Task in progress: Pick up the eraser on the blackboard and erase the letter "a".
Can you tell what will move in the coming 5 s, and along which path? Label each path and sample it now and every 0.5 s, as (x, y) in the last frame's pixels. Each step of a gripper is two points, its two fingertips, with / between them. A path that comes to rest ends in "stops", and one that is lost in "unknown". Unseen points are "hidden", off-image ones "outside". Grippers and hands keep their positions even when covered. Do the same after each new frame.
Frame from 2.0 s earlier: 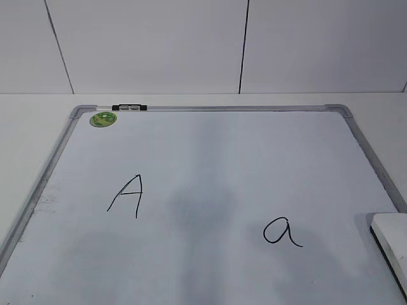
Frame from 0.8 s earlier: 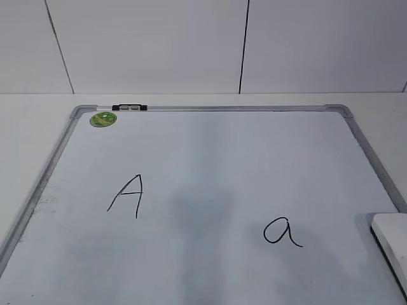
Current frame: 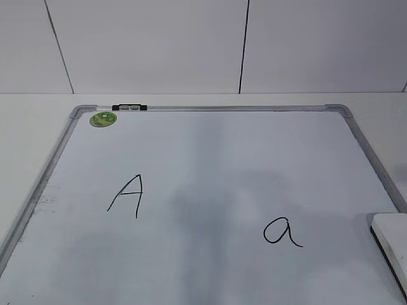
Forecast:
right gripper: outside outside outside outside outside outside (402, 262)/(406, 258) (394, 265)/(406, 261) (387, 263)/(406, 259) stops

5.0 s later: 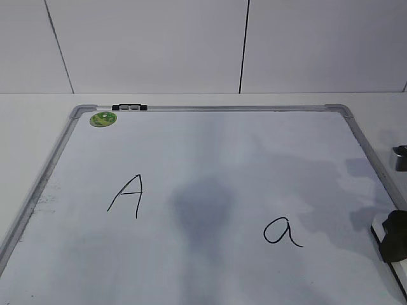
white whiteboard eraser: (406, 257) (406, 249) (406, 236) (406, 228) (406, 230) (406, 236) (406, 239) stops
right gripper: (385, 261)/(406, 257) (385, 253)/(406, 249) (389, 240)/(406, 236) (399, 236)/(406, 232) outside outside outside outside outside outside outside

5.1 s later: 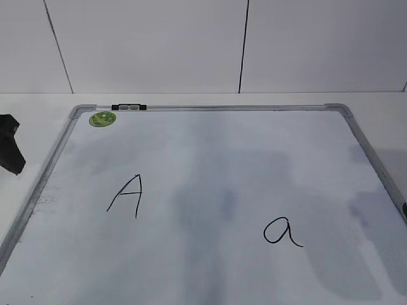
white whiteboard eraser: (406, 240) (406, 240) (406, 240) (406, 237) (406, 234) (406, 230) (403, 228) (386, 229) (370, 230) (318, 230) (299, 225)
left gripper: (18, 173)/(0, 176) (28, 189)/(4, 191) (34, 187)/(15, 188) (36, 187)/(19, 188) (37, 189)/(24, 190) (38, 190)/(29, 191) (39, 192)/(32, 193) stops
right gripper: outside outside outside outside outside outside outside outside (336, 224)/(387, 214) (290, 229)/(336, 213) (273, 226)/(316, 209)

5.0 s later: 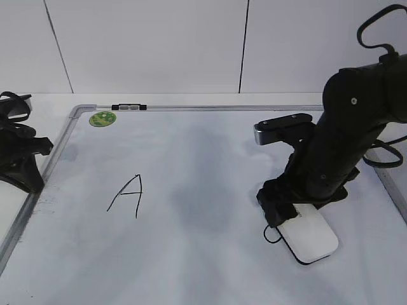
white whiteboard eraser: (298, 225) (263, 241) (271, 235) (315, 208) (277, 227) (261, 238) (299, 212) (330, 192) (353, 185) (375, 177) (375, 167)
right gripper: (272, 226)/(315, 209) (239, 249)/(284, 230) (248, 240)/(291, 222) (289, 211)/(330, 197) (254, 236)/(297, 217) (238, 250)/(281, 228) (274, 216)/(317, 200) (304, 192)/(347, 179) (326, 183)/(369, 174) (348, 174)/(392, 168) (349, 163)/(391, 159)

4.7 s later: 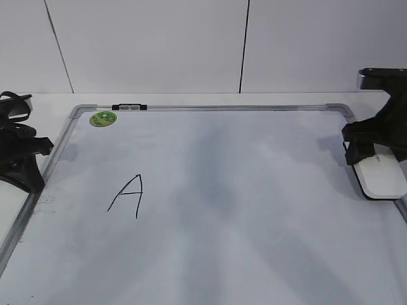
white whiteboard eraser: (376, 168) (374, 167) (371, 168) (368, 171) stops
left gripper: (39, 192)/(32, 193) (39, 192)/(32, 193) (39, 192)/(32, 193) (39, 192)/(32, 193) (39, 192)/(31, 193) (39, 191)/(30, 193) (45, 162)/(16, 164) (24, 123)/(1, 126) outside outside outside
right gripper: (350, 164)/(392, 159) (348, 163)/(391, 158) (346, 165)/(388, 160) (348, 166)/(390, 161) (358, 159)/(398, 156) (368, 153)/(406, 151) (371, 143)/(406, 142) (398, 120)/(406, 119) outside outside outside

